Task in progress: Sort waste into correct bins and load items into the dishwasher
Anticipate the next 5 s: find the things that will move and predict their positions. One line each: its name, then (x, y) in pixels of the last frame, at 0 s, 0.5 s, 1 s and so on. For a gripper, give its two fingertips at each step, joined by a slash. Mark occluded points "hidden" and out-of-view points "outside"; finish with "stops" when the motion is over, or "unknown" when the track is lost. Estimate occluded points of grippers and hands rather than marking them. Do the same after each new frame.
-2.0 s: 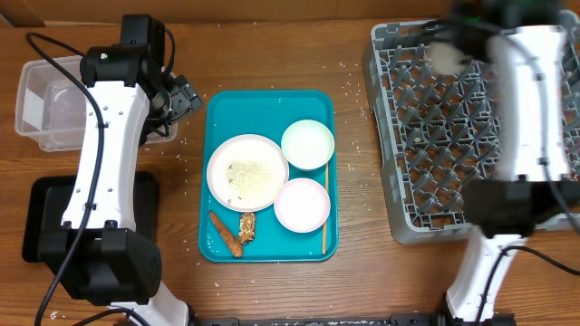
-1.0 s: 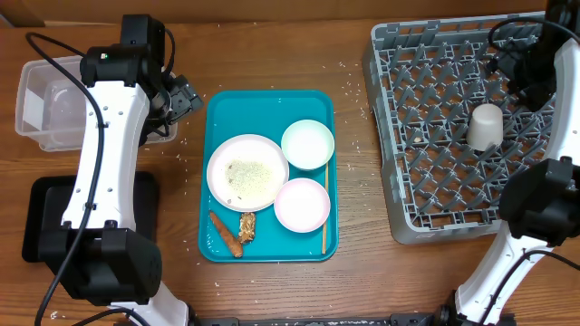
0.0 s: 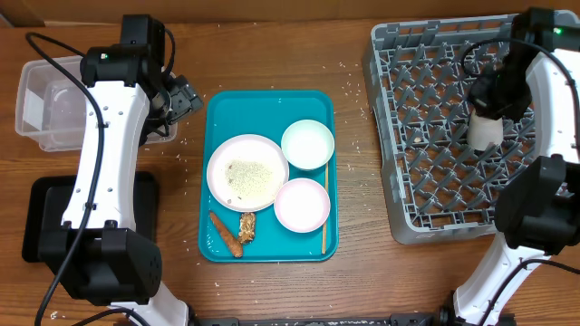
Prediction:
robot's right gripper: (480, 115)/(480, 115) (495, 112)/(496, 112) (503, 121)/(503, 121) (499, 93)/(510, 98) (318, 64)/(358, 67) (275, 110)/(311, 111) (270, 131)/(303, 133) (281, 138)/(298, 140) (292, 129)/(292, 129) (288, 109)/(306, 111) (290, 135)/(308, 137)

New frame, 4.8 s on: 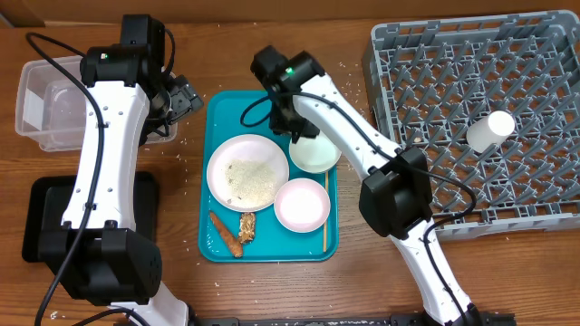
white bowl: (315, 148) (315, 148) (321, 146) (358, 90) (467, 56) (565, 34) (527, 38) (519, 59) (527, 67) (529, 81) (529, 86)
robot's right gripper: (290, 133)/(308, 134) (291, 141)/(308, 142) (301, 145)/(301, 145) (319, 84)/(319, 84) (524, 11)/(524, 11) (576, 6)/(576, 6) (527, 32)/(527, 32) (523, 47)/(523, 47) (545, 65)/(545, 69) outside outside

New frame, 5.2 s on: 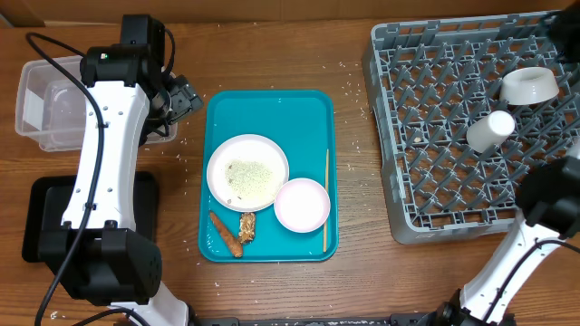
robot's right gripper: (548, 33)/(552, 37) (528, 75)/(531, 77) (554, 91)/(555, 92) (566, 80)/(572, 84) (547, 76)/(555, 83) (567, 90)/(568, 91) (559, 70)/(559, 70) (556, 92)/(556, 92) (563, 88)/(563, 88) outside/(512, 27) (321, 104)/(364, 105)

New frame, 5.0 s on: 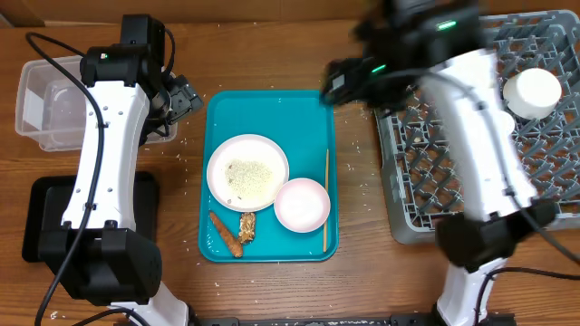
pink bowl: (302, 205) (302, 205) (302, 205) (302, 205) (302, 205) (301, 192) (383, 158) (521, 115) (537, 97) (540, 100) (542, 118)
robot's right gripper: (321, 104)/(364, 105) (269, 206)/(312, 192) (260, 220)/(287, 209) (268, 215)/(285, 208) (276, 217)/(285, 214) (280, 212)/(280, 211) (336, 99)/(336, 99) (542, 79)/(542, 79) (545, 81)/(545, 81) (562, 90)/(562, 90) (568, 101)/(568, 102)

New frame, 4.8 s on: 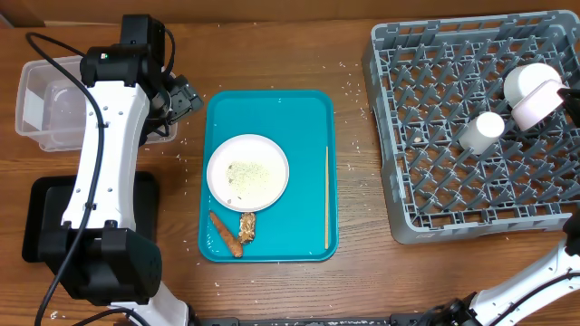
pink bowl: (539, 105) (546, 137) stops
robot's left gripper: (148, 137)/(189, 110) (148, 137)/(189, 110) (148, 137)/(189, 110) (148, 137)/(189, 110) (148, 137)/(189, 110) (148, 136)/(189, 110) (189, 137)/(224, 105) (250, 158)/(298, 147) (268, 140)/(299, 135) (273, 161)/(294, 158) (278, 164)/(293, 160)
robot's right gripper: (560, 94)/(560, 94) outside outside (486, 61)/(504, 79) (338, 99)/(385, 100) (470, 70)/(520, 92) (521, 76)/(565, 110) stops

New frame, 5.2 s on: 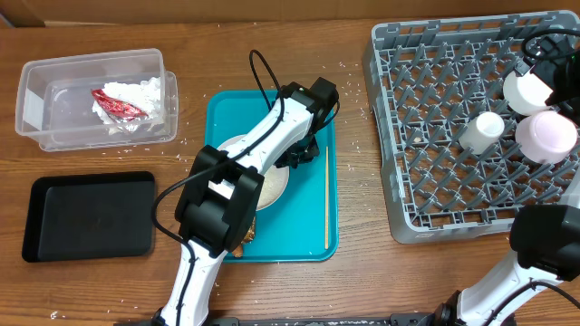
pink plate with rice: (247, 173) (247, 173) (247, 173) (242, 170) (227, 162) (205, 151) (147, 154) (115, 168) (101, 173) (94, 174) (89, 175)
robot's left gripper: (279, 163)/(292, 161) (281, 162)/(288, 161) (281, 162)/(287, 161) (280, 166)/(280, 166) (269, 155)/(269, 155) (246, 141)/(246, 141) (173, 125)/(173, 125) (137, 132)/(137, 132) (117, 132)/(117, 132) (90, 138)/(90, 138) (93, 133)/(93, 133)

